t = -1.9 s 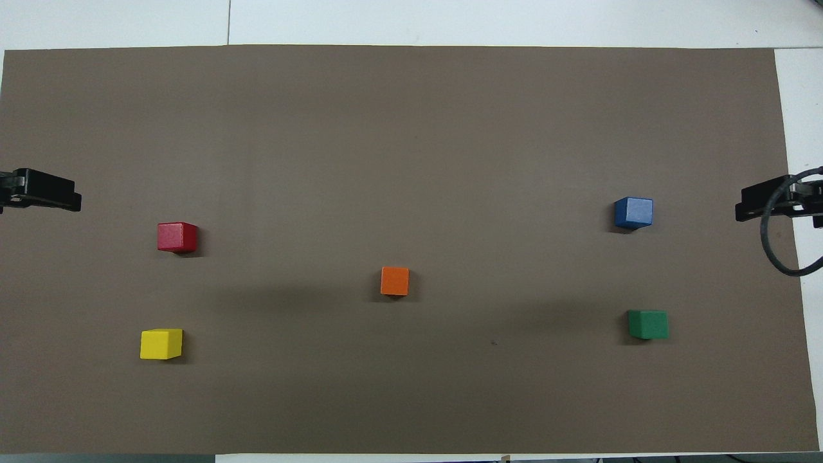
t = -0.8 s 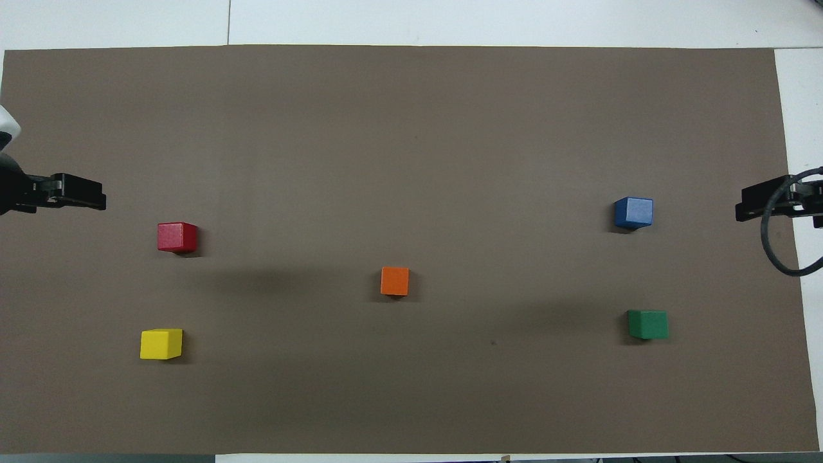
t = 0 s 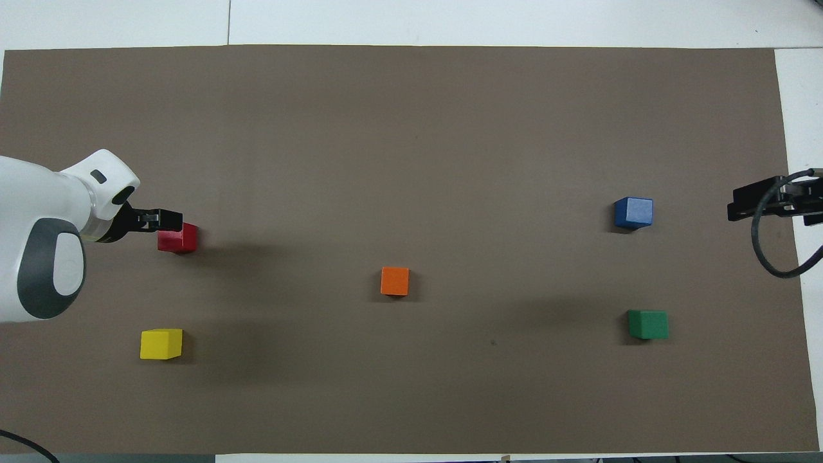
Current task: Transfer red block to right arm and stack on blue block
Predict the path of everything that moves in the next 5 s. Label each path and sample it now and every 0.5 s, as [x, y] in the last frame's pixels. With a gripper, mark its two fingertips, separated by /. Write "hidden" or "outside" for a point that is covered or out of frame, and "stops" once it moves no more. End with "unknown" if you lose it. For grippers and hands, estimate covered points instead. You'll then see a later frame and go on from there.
red block: [177, 237] [177, 237] [177, 237] [174, 235] [176, 231] [217, 233] [294, 246] [357, 248] [402, 241] [416, 236] [421, 238]
robot's left gripper: [176, 224]/[125, 225] [186, 230]/[139, 232] [194, 233]/[149, 234] [191, 234]/[166, 236] [180, 220]/[154, 231] [223, 218]/[205, 246] [312, 231]/[305, 269] [368, 226]/[368, 267] [396, 218]/[402, 261] [419, 216]/[429, 258] [423, 218]/[434, 257]
robot's right gripper: [806, 217]/[735, 212] [702, 199]/[654, 201] [633, 194]/[619, 190] [585, 187]/[612, 169] [522, 214]/[565, 191] [471, 237]/[517, 221] [440, 240]/[488, 229] [421, 240]/[470, 229] [419, 233]/[465, 223] [413, 235]/[456, 226] [413, 234]/[456, 226]

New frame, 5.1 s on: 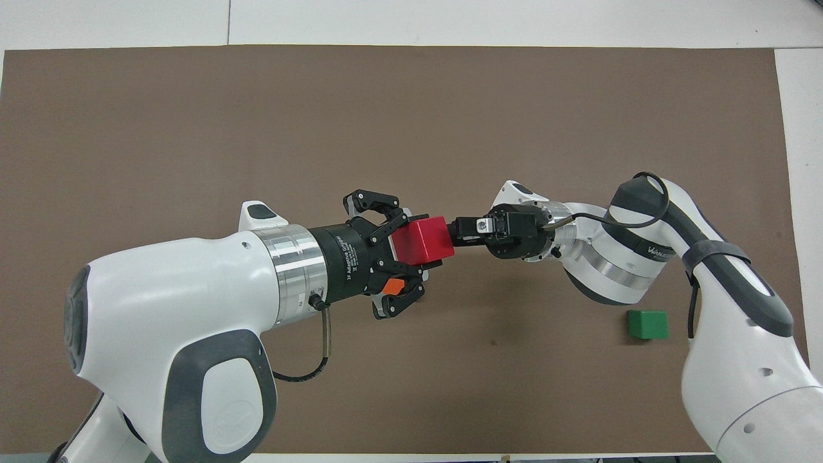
red block: [423, 240] [440, 247] [440, 247] [439, 246] [435, 241] [417, 222] [412, 194] [435, 169] [517, 173] [577, 222] [638, 262]
robot's left gripper: [424, 218]/[436, 258] [441, 224]/[453, 263] [441, 223]/[452, 262] [439, 220]/[452, 262] [414, 192]/[438, 261] [309, 134]/[337, 201] [237, 124]/[252, 193] [167, 162]/[155, 223] [100, 218]/[52, 266] [89, 232]/[26, 262] [84, 236]/[13, 250]
robot's right gripper: [413, 234]/[456, 226] [413, 232]/[454, 224] [413, 228]/[437, 224] [412, 227]/[436, 222] [412, 224]/[435, 219] [411, 203]/[432, 196] [407, 176]/[424, 165] [438, 158]/[442, 138] [523, 160]/[514, 142] [588, 214]/[565, 199] [650, 252]/[620, 242]

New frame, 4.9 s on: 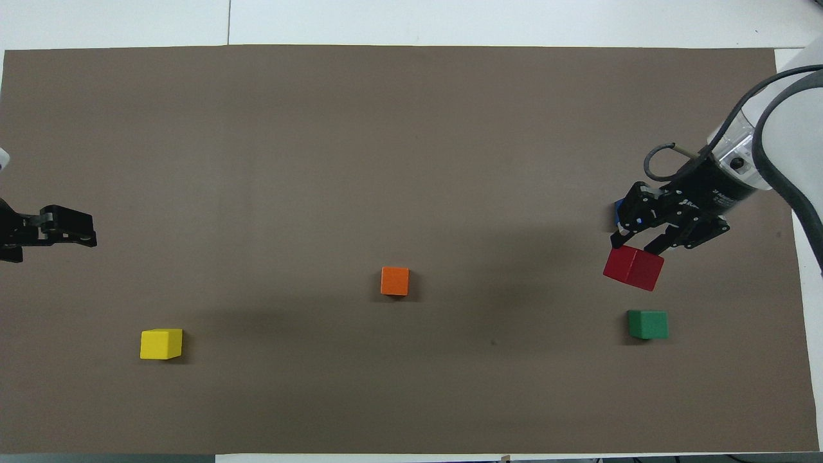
red block: [634, 266] [670, 214] [697, 127] [675, 137] [669, 161] [655, 177] [651, 190] [652, 199] stops
robot's left gripper: [87, 238]/[17, 253] [80, 212]/[5, 224] [68, 216]/outside [66, 225]/outside [65, 227]/outside [68, 228]/outside [72, 229]/outside [71, 230]/outside stops
robot's right gripper: [644, 253]/[614, 243] [688, 192]/[654, 187] [722, 97]/[684, 98] [698, 113]/[662, 115] [694, 145]/[661, 146] [678, 162]/[647, 161] [673, 174]/[644, 172] [674, 185]/[644, 180] stops

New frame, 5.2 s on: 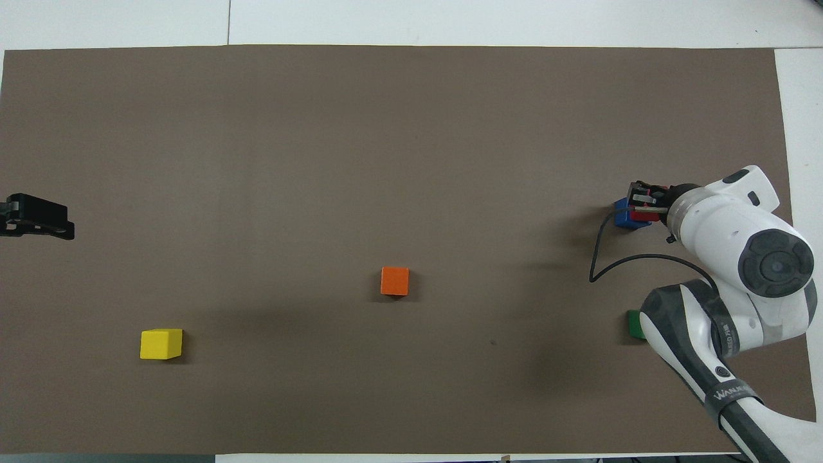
robot's right gripper: [670, 189]/[640, 185] [667, 188]/[637, 184] [667, 188]/[638, 184] [677, 191]/[630, 184] [688, 195]/[637, 186] [705, 190]/[647, 179] [752, 192]/[685, 188] [812, 220]/[735, 220] [798, 230]/[725, 228] [799, 232]/[727, 229] [798, 224]/[726, 221]

